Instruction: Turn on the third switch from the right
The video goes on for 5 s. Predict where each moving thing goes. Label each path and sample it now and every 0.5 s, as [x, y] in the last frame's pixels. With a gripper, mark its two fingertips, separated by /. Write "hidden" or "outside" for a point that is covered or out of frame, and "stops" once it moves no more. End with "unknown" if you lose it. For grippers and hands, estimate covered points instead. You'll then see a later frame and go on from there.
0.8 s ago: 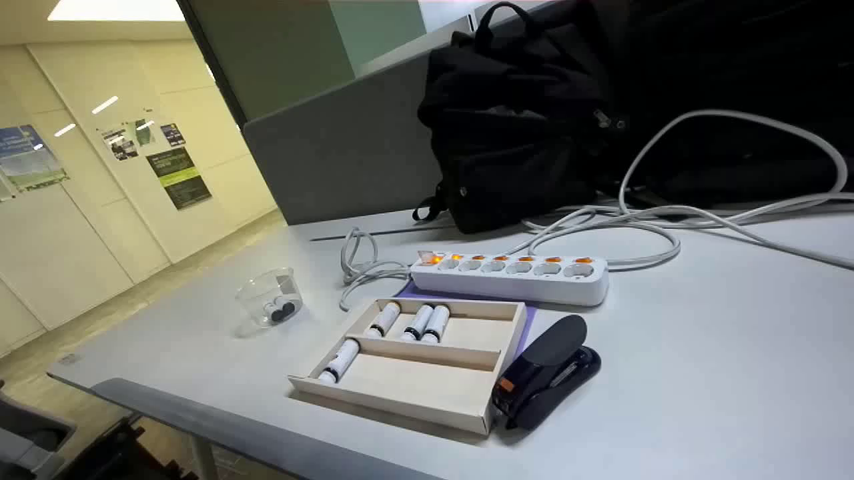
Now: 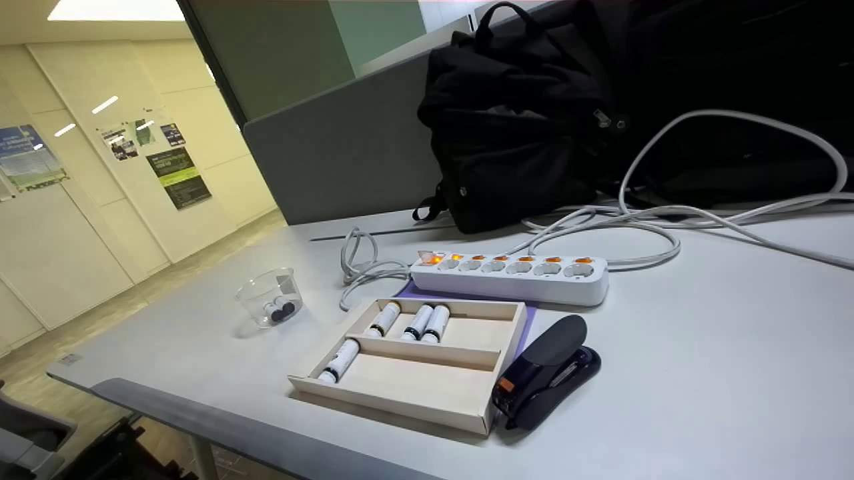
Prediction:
black robot gripper: outside outside outside [454, 135]/[460, 134] [467, 159]/[473, 158] [480, 182]/[485, 181] [493, 211]/[499, 210] [509, 239]/[515, 237] [523, 254]/[529, 253] stops

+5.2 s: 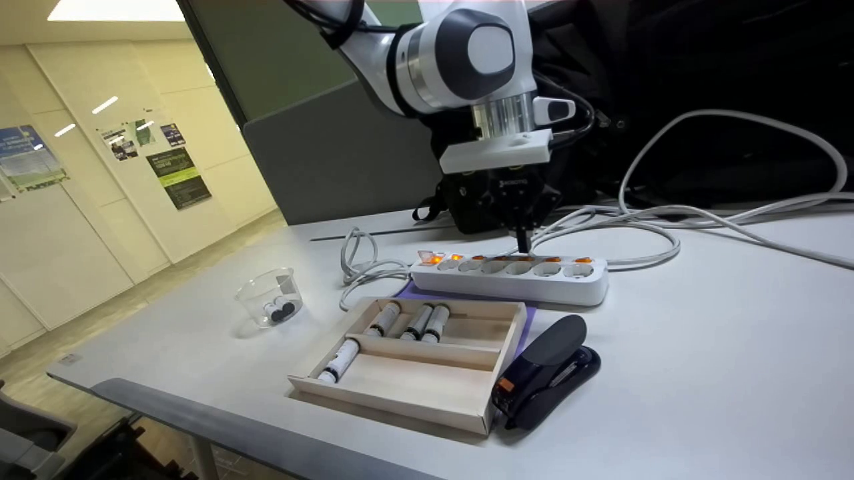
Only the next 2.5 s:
black robot gripper: [522, 253]/[527, 253] [522, 258]/[527, 258] [524, 259]/[530, 259] [527, 260]/[532, 260] [525, 251]/[530, 251] [507, 192]/[514, 192]

